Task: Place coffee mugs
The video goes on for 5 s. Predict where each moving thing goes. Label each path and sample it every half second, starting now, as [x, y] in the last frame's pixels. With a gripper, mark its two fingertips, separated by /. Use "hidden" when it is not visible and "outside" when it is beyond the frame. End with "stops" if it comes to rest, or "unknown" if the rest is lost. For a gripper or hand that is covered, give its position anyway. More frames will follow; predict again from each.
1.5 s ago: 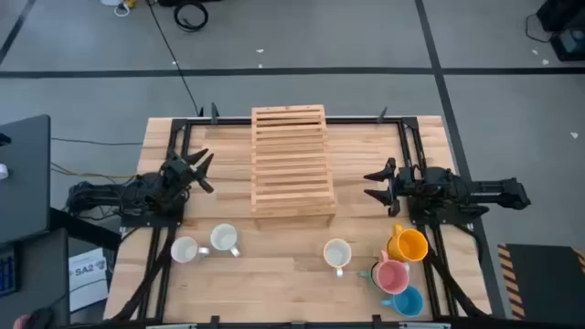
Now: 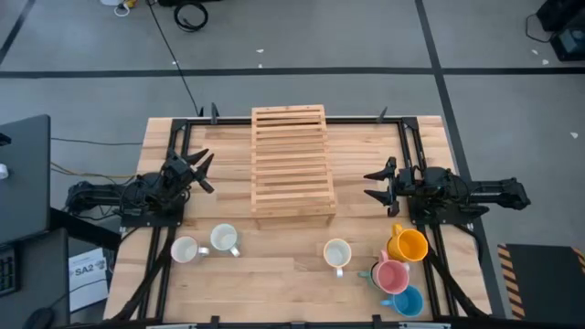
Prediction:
robot's left gripper: [209, 150]/[214, 154] [209, 150]/[214, 154] [225, 174]/[227, 180] [228, 188]/[228, 194] stops
robot's right gripper: [363, 189]/[363, 176] [364, 188]/[364, 175] [370, 192]/[367, 178] [402, 186]/[395, 173] [429, 164]/[419, 152] [391, 169]/[388, 161] [383, 204]/[390, 200] [381, 220]/[389, 213] [392, 229]/[400, 221] [395, 234]/[405, 227] [394, 232]/[403, 225]

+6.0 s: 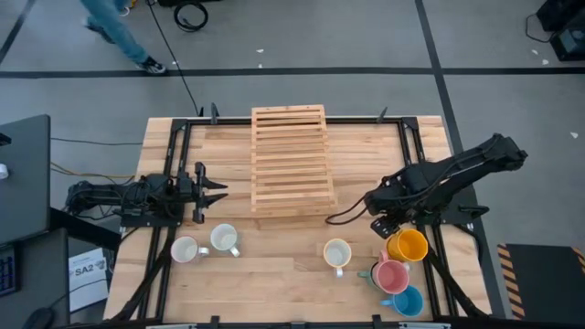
yellow mug: [407, 243] [407, 243] [407, 243] [408, 242] [404, 234] [396, 224] [369, 202] [345, 180] [334, 169] [325, 170] [317, 172]
robot's left gripper: [228, 188]/[228, 194] [228, 188]/[228, 194] [228, 188]/[228, 194] [228, 188]/[228, 194] [228, 188]/[228, 194] [228, 188]/[228, 194] [228, 188]/[228, 194] [228, 188]/[228, 194] [220, 179]/[220, 186] [224, 167]/[225, 174] [265, 159]/[265, 167]
robot's right gripper: [390, 234]/[398, 227] [392, 235]/[398, 229] [394, 234]/[396, 231] [394, 234]/[396, 233] [391, 229]/[393, 228] [383, 211]/[385, 210] [362, 185]/[364, 186] [345, 166]/[346, 167] [340, 156]/[341, 158] [335, 157]/[337, 159] [320, 163]/[322, 165]

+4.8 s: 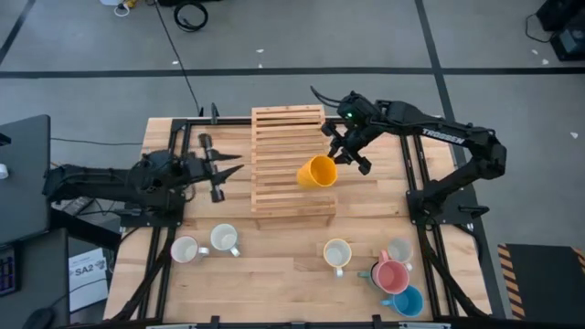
robot's left gripper: [244, 158]/[246, 166] [289, 165]/[288, 173] [308, 174]/[305, 180] [295, 179]/[291, 185] [272, 179]/[269, 184] [259, 169]/[257, 172] [264, 167]/[263, 171] stops

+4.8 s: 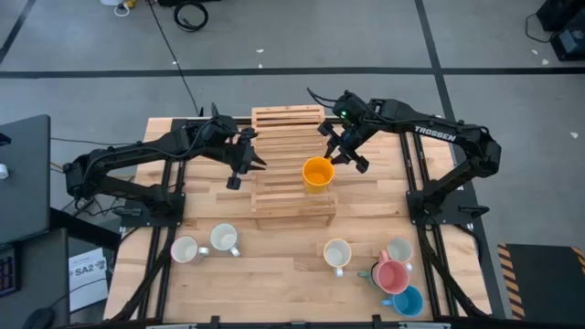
robot's left gripper: [266, 165]/[265, 169] [266, 165]/[265, 169] [266, 165]/[265, 169] [266, 167]/[265, 170] [283, 183]/[282, 186] [300, 181]/[300, 184] [300, 168]/[301, 172] [296, 162]/[297, 165] [299, 184]/[299, 187] [297, 171]/[298, 175] [291, 163]/[292, 166]
robot's right gripper: [322, 162]/[325, 165] [317, 154]/[320, 158] [319, 148]/[322, 151] [333, 136]/[336, 139] [351, 134]/[353, 132] [338, 133]/[340, 130] [329, 155]/[330, 151] [327, 164]/[328, 160] [326, 169]/[327, 165] [326, 174]/[326, 171] [332, 176]/[332, 172]

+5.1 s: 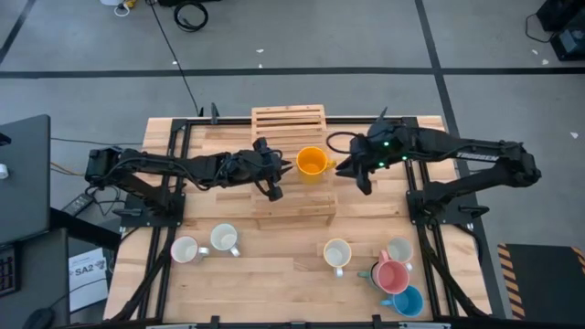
yellow mug: [314, 164] [314, 164] [314, 164] [314, 164] [313, 164] [312, 162] [311, 160] [310, 133] [312, 111] [315, 106] [314, 106]
robot's left gripper: [291, 164]/[292, 167] [290, 164]/[291, 167] [290, 164]/[291, 167] [290, 164]/[291, 167] [290, 164]/[291, 167] [290, 164]/[291, 167] [278, 163]/[279, 167] [273, 161]/[274, 164] stops
robot's right gripper: [336, 174]/[336, 170] [339, 165]/[340, 161] [339, 166]/[339, 161] [338, 168]/[339, 161] [330, 169]/[331, 159] [327, 166]/[328, 159] [326, 160]/[326, 158] [324, 130]/[325, 128] [325, 117]/[326, 115] [327, 113]/[329, 111] [326, 113]/[328, 111]

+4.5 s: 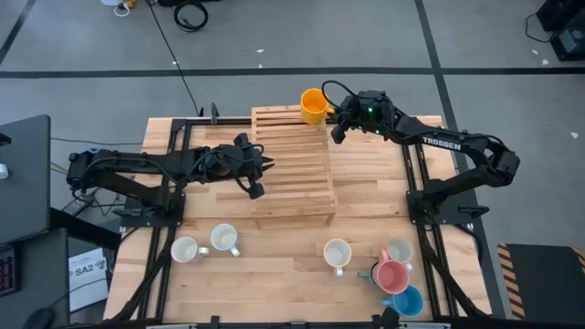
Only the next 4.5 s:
robot's left gripper: [273, 161]/[274, 164] [273, 161]/[274, 164] [273, 161]/[274, 164] [273, 161]/[274, 164] [273, 161]/[274, 164] [274, 164]/[275, 167] [274, 164]/[275, 168] [272, 197]/[272, 200] [258, 233]/[260, 238] [232, 259]/[237, 264]
robot's right gripper: [327, 113]/[329, 111] [326, 113]/[328, 111] [324, 114]/[326, 112] [322, 117]/[324, 114] [321, 119]/[325, 113] [322, 118]/[327, 111] [332, 117]/[337, 109] [344, 117]/[348, 109] [343, 133]/[345, 125] [343, 136]/[345, 128]

